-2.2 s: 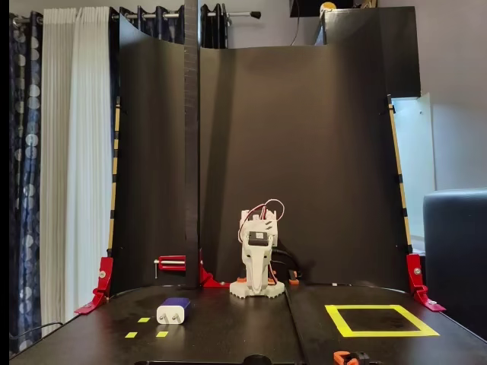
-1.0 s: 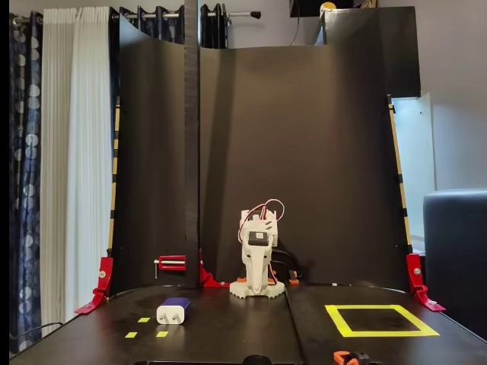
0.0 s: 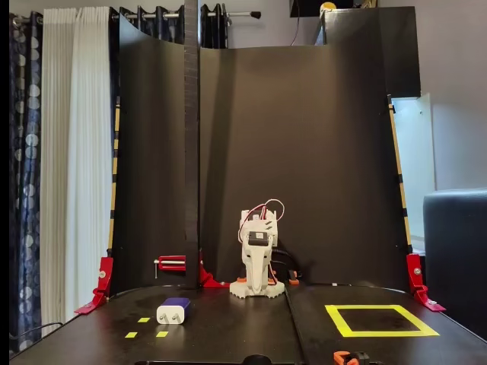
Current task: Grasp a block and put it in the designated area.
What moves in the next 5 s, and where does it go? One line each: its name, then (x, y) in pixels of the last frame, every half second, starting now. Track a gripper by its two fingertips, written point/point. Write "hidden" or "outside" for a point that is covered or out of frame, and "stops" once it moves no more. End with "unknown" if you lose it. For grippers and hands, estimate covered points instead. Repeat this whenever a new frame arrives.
gripper: (257, 296)/(257, 296) (257, 296)/(257, 296) (252, 294)/(252, 294) (246, 262)/(246, 262) (235, 247)/(235, 247) (209, 274)/(209, 274) (182, 271)/(182, 271) (164, 286)/(164, 286) (161, 291)/(161, 291) (157, 290)/(197, 293) (156, 302)/(198, 303)

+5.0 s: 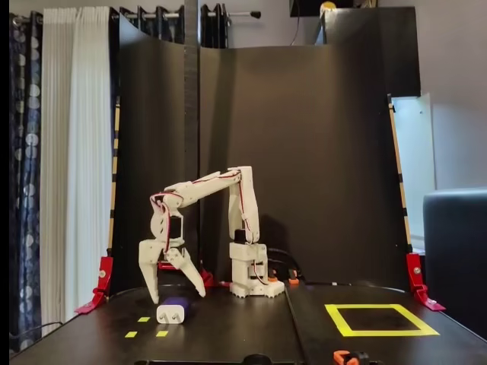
blue and white charger block: (174, 311) (174, 311) (169, 310) (174, 300) (182, 286) (189, 273) (242, 278) (294, 283) (327, 289) (346, 295) (366, 301)
gripper: (156, 302)/(198, 303) (154, 316)/(197, 316) (154, 321)/(180, 321) (157, 319)/(182, 318) (168, 287)/(194, 287) (177, 282)/(203, 283) (216, 294)/(244, 295) (278, 296)/(307, 295) (323, 299)/(352, 298) (343, 304)/(371, 303) (352, 311)/(378, 309)

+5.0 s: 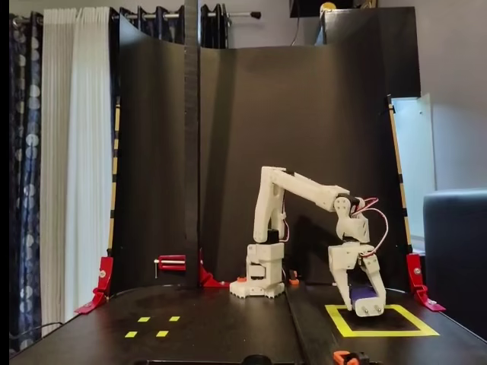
blue and white charger block: (366, 301) (372, 308) (375, 311) stops
gripper: (352, 311)/(378, 309) (358, 318)/(385, 317) (361, 322)/(388, 320) (359, 320)/(396, 318) (357, 315)/(401, 313) (357, 286)/(401, 278) (355, 279)/(380, 274) (354, 270)/(354, 270) (326, 235)/(326, 235) (269, 189)/(269, 189) (250, 194)/(250, 194)

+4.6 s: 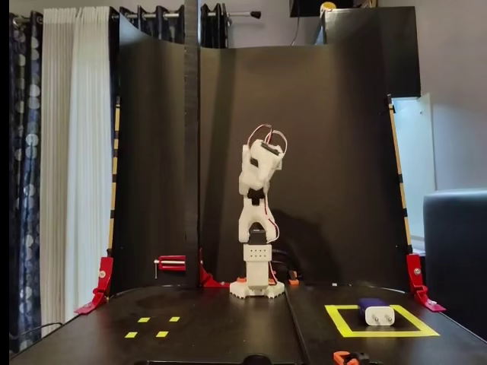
gripper: (261, 186)/(261, 186) (247, 201)/(247, 201) (247, 239)/(247, 239) (255, 259)/(255, 259) (257, 282)/(257, 282) (258, 295)/(258, 295) stops

